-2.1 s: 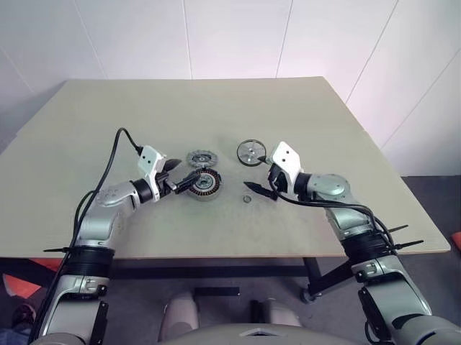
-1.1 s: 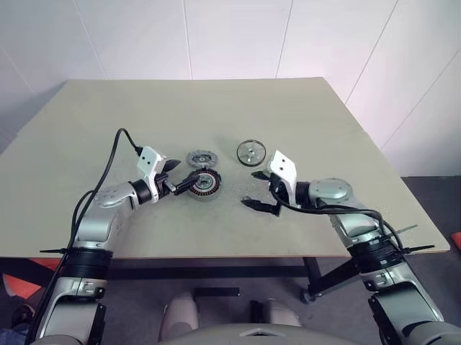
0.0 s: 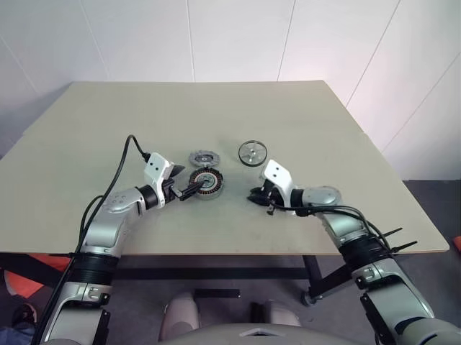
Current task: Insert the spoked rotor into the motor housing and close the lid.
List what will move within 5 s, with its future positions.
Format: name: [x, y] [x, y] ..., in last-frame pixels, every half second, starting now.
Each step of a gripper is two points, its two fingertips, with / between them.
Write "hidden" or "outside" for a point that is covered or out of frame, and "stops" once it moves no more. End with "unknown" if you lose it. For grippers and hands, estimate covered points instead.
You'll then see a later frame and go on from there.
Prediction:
round motor housing with copper coils: [206, 184] [206, 184] [205, 184] [204, 184] [201, 184] [198, 182] [202, 173] [206, 178] [209, 189] [211, 192] [212, 193]
gray round lid: [204, 159] [204, 159] [203, 159] [202, 159] [199, 159] [201, 158] [222, 151] [222, 159] [224, 166] stops
small metal ring bearing: [251, 196] [272, 185] hidden hidden hidden [267, 182] [267, 182] [267, 182] hidden hidden hidden
left gripper: [204, 183]/[185, 167] [202, 183]/[184, 167] [201, 182]/[183, 167] [195, 184]/[177, 169] [190, 187]/[172, 172] [187, 187]/[168, 173] [188, 184]/[167, 171] [189, 183]/[168, 170] [190, 183]/[169, 169] [191, 184]/[170, 170] [191, 188]/[172, 174]
right gripper: [247, 198]/[250, 190] [268, 185]/[273, 178] [231, 193]/[235, 170] [223, 199]/[219, 177] [220, 193]/[211, 176] [220, 184]/[211, 171] [226, 169]/[220, 153] [229, 179]/[227, 163] [227, 190]/[232, 171] [233, 185]/[237, 169] [249, 178]/[250, 164]

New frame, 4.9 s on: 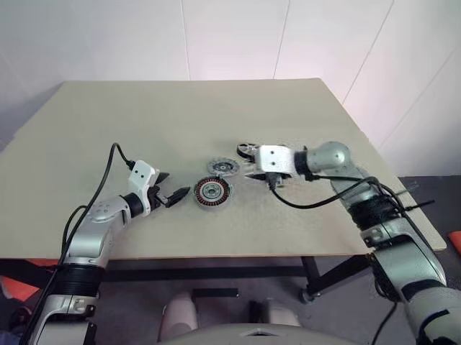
small metal ring bearing: hidden [270, 183] [270, 183] [269, 182] [267, 181] [237, 174] [209, 188] stops
right gripper: [244, 175]/[244, 161] [269, 190]/[271, 178] [270, 192]/[277, 167] [266, 189]/[272, 172] [263, 184]/[266, 175] [234, 177]/[236, 170] [206, 190]/[208, 185] [208, 191]/[211, 185] [208, 196]/[214, 181] [205, 200]/[212, 176] [205, 195]/[210, 181]

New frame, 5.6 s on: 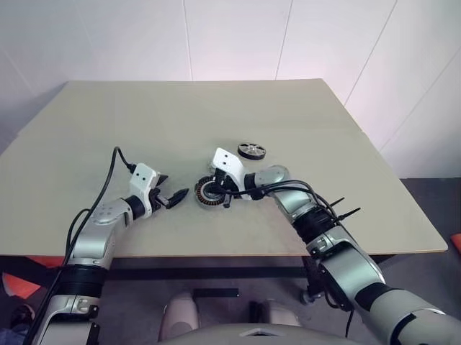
spoked rotor: [251, 151] [251, 151] [251, 151] [253, 151] [252, 150] [251, 150] [248, 147] [231, 145] [206, 178] [212, 187] [213, 189]
right gripper: [205, 190]/[207, 186] [228, 163]/[230, 158] [259, 149]/[260, 144] [268, 137]/[266, 132] [259, 159]/[256, 152] [261, 156]/[259, 151] [261, 151]/[259, 147] [245, 147]/[245, 144] [222, 175]/[221, 172] [227, 182]/[226, 178] [235, 167]/[234, 163]

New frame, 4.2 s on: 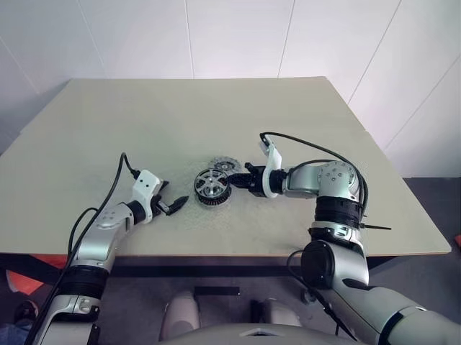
round motor housing with copper coils: [213, 192] [213, 192] [213, 192] [212, 192] [210, 192] [207, 190] [205, 189] [201, 182] [203, 176] [201, 174] [199, 178]
gray round lid: [225, 167] [225, 167] [225, 167] [224, 167] [221, 166] [220, 166] [219, 167] [224, 170] hidden hidden [233, 177]
spoked rotor: [212, 184] [212, 189] [213, 190] [212, 190] [210, 190] [207, 188] [205, 186] [202, 180] [204, 174] [202, 172] [199, 175]
right gripper: [227, 180]/[226, 178] [227, 183]/[226, 179] [241, 156]/[239, 153] [242, 172]/[236, 152] [241, 190]/[228, 178] [235, 190]/[223, 180] [228, 190]/[219, 181] [222, 188]/[217, 183] [221, 185]/[217, 180] [221, 172]/[220, 167] [223, 149]/[229, 140]

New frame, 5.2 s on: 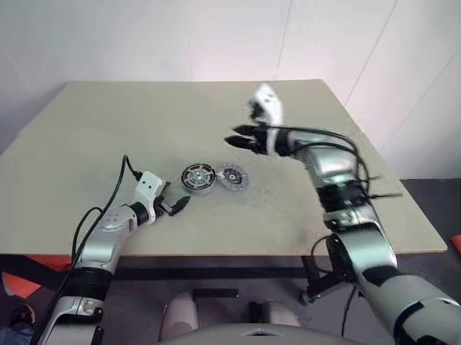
round motor housing with copper coils: [198, 179] [200, 179] [199, 180] [196, 178] [195, 179] [193, 179] [190, 180] [188, 180] stops
gray round lid: [233, 177] [233, 177] [233, 177] [229, 175] [228, 176] [228, 176] [224, 176] [221, 175] [221, 168] [218, 164] [205, 165]
spoked rotor: [198, 176] [200, 176] [199, 177] [196, 176] [194, 176] [193, 177] [190, 177] [187, 177] [188, 178] [187, 178] hidden
left gripper: [191, 196]/[171, 183] [194, 196]/[175, 182] [192, 198]/[174, 183] [189, 198]/[171, 183] [189, 196]/[171, 181] [190, 195]/[172, 180] [185, 198]/[167, 183] [183, 198]/[165, 184] [185, 197]/[166, 183] [184, 197]/[166, 183] [179, 196]/[159, 182]
right gripper: [224, 139]/[233, 129] [238, 187]/[235, 180] [246, 190]/[241, 184] [243, 185]/[237, 175] [243, 168]/[238, 158] [245, 178]/[238, 169] [239, 185]/[234, 176] [234, 185]/[226, 172] [230, 173]/[219, 159] [220, 170]/[203, 150] [202, 172]/[195, 154]

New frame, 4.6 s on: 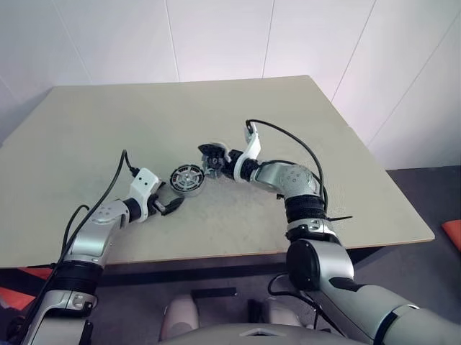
gray round lid: [215, 160] [203, 166] [190, 173] [183, 177] [183, 177] [182, 178] [182, 178] [182, 178] stops
left gripper: [184, 197]/[166, 183] [177, 196]/[158, 182] [171, 195]/[150, 182] [164, 195]/[143, 182] [154, 193]/[132, 181] [147, 193]/[123, 181] [149, 195]/[125, 184] [151, 197]/[128, 186] [158, 196]/[135, 185] [157, 195]/[135, 184] [139, 190]/[115, 181]
right gripper: [215, 167]/[198, 147] [199, 173]/[194, 155] [183, 180]/[191, 163] [174, 184]/[188, 169] [174, 184]/[188, 169] [174, 185]/[187, 170] [174, 184]/[186, 169] [175, 184]/[185, 169] [177, 185]/[188, 167] [177, 188]/[185, 169] [177, 188]/[184, 169]

